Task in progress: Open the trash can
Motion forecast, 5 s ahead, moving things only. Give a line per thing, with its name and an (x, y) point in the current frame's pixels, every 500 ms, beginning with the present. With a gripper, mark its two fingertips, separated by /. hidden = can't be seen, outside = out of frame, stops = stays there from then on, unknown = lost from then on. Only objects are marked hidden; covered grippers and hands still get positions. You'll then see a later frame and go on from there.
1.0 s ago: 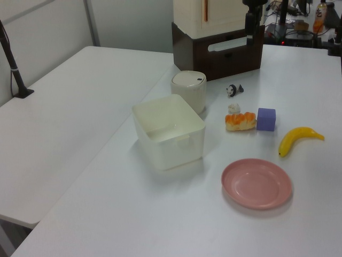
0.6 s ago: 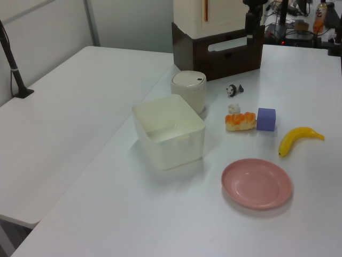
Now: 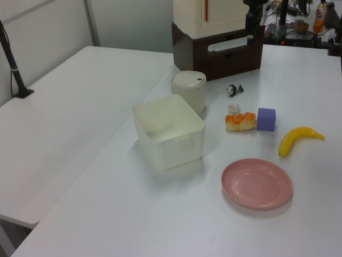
gripper: (256, 34)/(250, 45) (253, 42)/(253, 43) (253, 43)/(253, 43) (231, 47)/(231, 47) (209, 59)/(209, 59) (198, 71)/(198, 71) (198, 80)/(197, 80) (197, 79)/(197, 79) (208, 62)/(208, 62) (239, 43)/(239, 43) (254, 37)/(251, 42)

